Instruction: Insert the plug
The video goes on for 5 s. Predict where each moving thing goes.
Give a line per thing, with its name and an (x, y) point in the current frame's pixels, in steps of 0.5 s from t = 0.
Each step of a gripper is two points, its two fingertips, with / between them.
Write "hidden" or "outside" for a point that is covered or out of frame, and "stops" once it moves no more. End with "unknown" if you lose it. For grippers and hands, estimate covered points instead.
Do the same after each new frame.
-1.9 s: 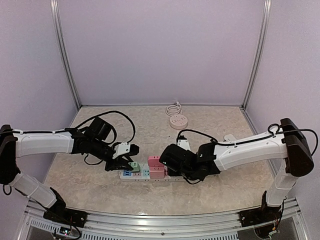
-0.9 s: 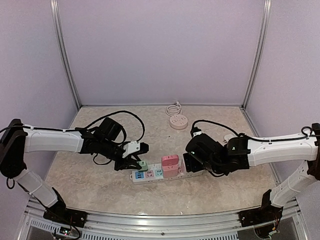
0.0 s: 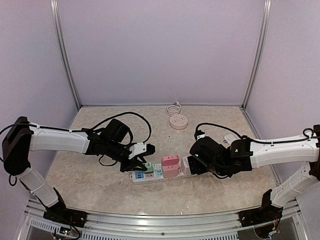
long white power strip: (167, 173) (167, 173) (170, 173) (171, 172) (172, 172) (170, 170) (150, 153) (140, 144) stops
small green charger: (148, 167) (149, 168) (153, 169) (155, 169) (155, 169) (154, 167) (134, 149) (124, 140) stops
pink cube socket with pink adapter: (170, 166) (170, 166) (174, 166) (176, 166) (177, 166) (175, 164) (151, 146) (140, 138) stops
white cube socket with cartoon print: (190, 164) (190, 164) (194, 164) (195, 164) (195, 164) (193, 161) (170, 145) (158, 136) stops
robot's left gripper: (146, 165)/(146, 169) (146, 166)/(146, 170) (151, 167)/(152, 171) (146, 160)/(147, 181) (131, 146)/(130, 171) (105, 137)/(115, 157) (86, 134)/(101, 149) (85, 133)/(100, 147) (87, 134)/(102, 147) stops
robot's right gripper: (190, 161)/(208, 156) (190, 161)/(208, 155) (191, 160)/(210, 154) (199, 156)/(219, 153) (204, 167)/(218, 167) (196, 180)/(196, 180) (159, 160)/(160, 160) (149, 156)/(156, 154) (171, 104)/(188, 103) (172, 121)/(188, 118) (172, 122)/(186, 118)

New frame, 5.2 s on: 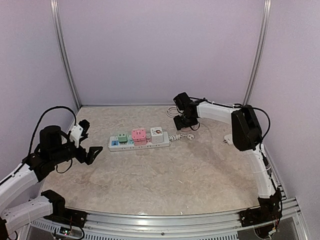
long white power strip: (139, 143) (146, 143) (148, 143) (148, 143) (148, 144) (147, 145) stops
small green charger: (122, 138) (130, 134) (131, 134) (131, 134) (132, 134) (131, 133) stops
pink cube socket with pink adapter: (139, 136) (145, 137) (146, 137) (146, 137) (146, 138) (143, 139) (139, 139) stops
white cube socket with cartoon print: (157, 135) (163, 140) (164, 140) (164, 140) (164, 141) (160, 144) (155, 147) stops
round pink power socket: (184, 122) (185, 123) (185, 123) (187, 126) (199, 144) (205, 171) (199, 178) stops
flat white plug adapter: (230, 140) (230, 140) (230, 140) hidden (230, 140) (230, 140) (230, 140) (230, 140) (230, 140) (225, 135) (218, 129)
robot's right gripper: (180, 127)/(190, 124) (195, 145)/(208, 142) (175, 111)/(186, 110) (180, 117)/(189, 117) (194, 138)/(203, 137) (188, 163)/(198, 162) (213, 133)/(232, 137) (229, 125)/(243, 134) (225, 132)/(237, 143) (227, 135)/(235, 143) (217, 127)/(227, 132)

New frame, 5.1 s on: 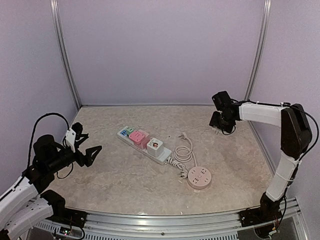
flat white plug adapter: (218, 128) (179, 97) (144, 72) (129, 77) (120, 82) (121, 94) (123, 113) (124, 117) (127, 122) (139, 126) hidden
robot's left gripper: (88, 136)/(101, 147) (95, 97)/(108, 113) (113, 88)/(123, 105) (110, 79)/(120, 92) (113, 83)/(116, 86) (110, 91)/(113, 95) (117, 117)/(116, 121) (117, 119)/(117, 123) (120, 123)/(119, 128) (121, 122)/(127, 144) (121, 139)/(129, 158)
robot's right gripper: (214, 123)/(225, 128) (154, 72)/(169, 73) (137, 69)/(154, 68) (118, 79)/(136, 75) (110, 81)/(128, 77) (110, 106)/(135, 86) (129, 126)/(137, 102) (130, 126)/(133, 117) (123, 127)/(124, 123) (170, 122)/(172, 120) (205, 156)/(208, 155)

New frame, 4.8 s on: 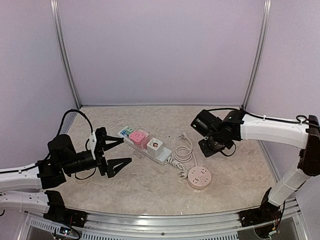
long white power strip: (145, 146) (145, 146) (137, 145) (135, 145) (135, 145) (135, 145) (135, 145) (134, 145) stops
small green charger: (130, 131) (130, 131) (126, 127) stops
pink cube socket with pink adapter: (139, 139) (139, 139) (131, 137) (127, 136) (127, 136) (127, 136) (127, 136) (127, 136) (127, 136) (126, 136) (123, 134)
white cube socket with cartoon print: (155, 147) (155, 147) (143, 148) (138, 149) (138, 149) (138, 149) hidden hidden hidden (135, 149) (129, 150)
round pink power socket: (199, 178) (199, 179) (171, 192) (156, 199) (156, 199) (160, 199) (174, 197) (185, 193) (191, 190) (189, 186) (182, 189)
flat white plug adapter: hidden hidden hidden hidden hidden (186, 160) (190, 151) (205, 140) (213, 136) (212, 142) (195, 156)
robot's left gripper: (123, 140)/(130, 159) (117, 137)/(126, 156) (115, 136)/(124, 155) (122, 158)/(127, 173) (136, 182)/(132, 193) (148, 187)/(144, 194) (178, 183)/(175, 192) (175, 159)/(174, 174) (168, 167)/(169, 177) (162, 171)/(162, 172) (146, 176)/(146, 177)
robot's right gripper: (208, 148)/(211, 147) (200, 165)/(201, 163) (171, 181)/(172, 179) (169, 163)/(171, 161) (186, 161)/(188, 160) (185, 160)/(188, 160) (176, 150)/(178, 149) (203, 129)/(206, 128) (212, 137)/(214, 137) (211, 143)/(214, 142) (193, 158)/(195, 157)

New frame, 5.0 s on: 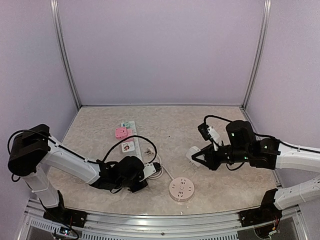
round pink power socket: (182, 189) (182, 189) (182, 189) (182, 189) (182, 189) (182, 189) (176, 189) (171, 189) stops
flat white plug adapter: (195, 155) (188, 169) (183, 173) (182, 175) (183, 176) (183, 176) (177, 177) (174, 178) stops
robot's left gripper: (146, 176)/(146, 176) (156, 158)/(159, 171) (171, 164)/(171, 177) (171, 164)/(171, 175) (171, 166)/(172, 176) (171, 165)/(172, 176) (169, 166)/(169, 176) (162, 165)/(163, 179) (151, 159)/(154, 178) (88, 109)/(103, 119) (52, 132)/(71, 133)
robot's right gripper: (194, 156)/(195, 155) (186, 173)/(187, 170) (182, 176)/(182, 173) (181, 178)/(182, 175) (183, 180)/(183, 177) (183, 179)/(183, 177) (177, 181)/(177, 179) (173, 187)/(176, 177) (176, 159)/(188, 142) (219, 118)/(238, 120) (236, 131)/(254, 133)

